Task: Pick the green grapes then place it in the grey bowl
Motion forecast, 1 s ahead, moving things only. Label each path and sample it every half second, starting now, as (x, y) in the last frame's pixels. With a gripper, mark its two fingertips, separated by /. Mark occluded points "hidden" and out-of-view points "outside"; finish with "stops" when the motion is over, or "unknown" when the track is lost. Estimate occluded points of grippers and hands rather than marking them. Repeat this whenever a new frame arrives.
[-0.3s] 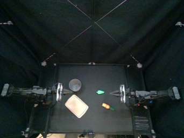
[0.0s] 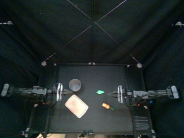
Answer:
right gripper: (108, 94)/(108, 95) (104, 93)/(104, 95) (102, 91)/(101, 95)

